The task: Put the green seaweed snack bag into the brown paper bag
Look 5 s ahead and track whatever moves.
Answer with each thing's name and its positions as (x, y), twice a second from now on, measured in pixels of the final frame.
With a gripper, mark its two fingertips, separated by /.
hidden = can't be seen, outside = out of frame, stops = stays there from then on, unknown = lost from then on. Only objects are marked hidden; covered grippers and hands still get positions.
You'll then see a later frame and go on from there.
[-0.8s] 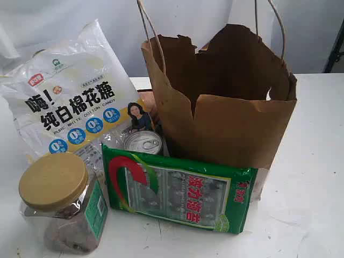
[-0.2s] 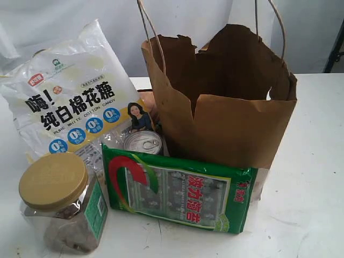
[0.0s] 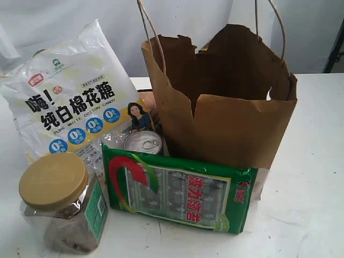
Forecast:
green seaweed snack bag: (180, 189) (180, 189) (180, 189) (180, 189) (180, 189) (180, 189) (181, 191) (176, 191) (186, 121) (213, 11) (216, 8)
brown paper bag: (221, 110) (221, 110) (221, 110) (221, 110) (221, 110) (223, 110) (235, 106) (241, 104) (236, 106) (233, 108) (231, 109)
robot's right gripper: outside outside outside (306, 166)/(329, 126) (235, 205)/(243, 154) (210, 191)/(219, 146) (206, 207)/(214, 166) (208, 194)/(210, 184) (215, 148)/(218, 138) outside outside

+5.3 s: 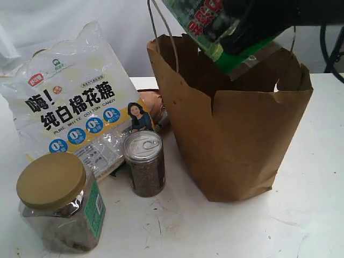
green seaweed snack bag: (218, 19) (199, 76) (190, 111) (195, 113) (197, 115) (196, 116) stops
brown paper bag: (231, 109) (220, 109) (217, 109) (226, 109) (231, 109) (229, 109) stops
robot's right gripper: (232, 15)/(239, 9) (226, 48)/(238, 39) (221, 51)/(243, 36) outside (268, 100)/(268, 100) (299, 96)/(299, 96) outside outside outside outside outside

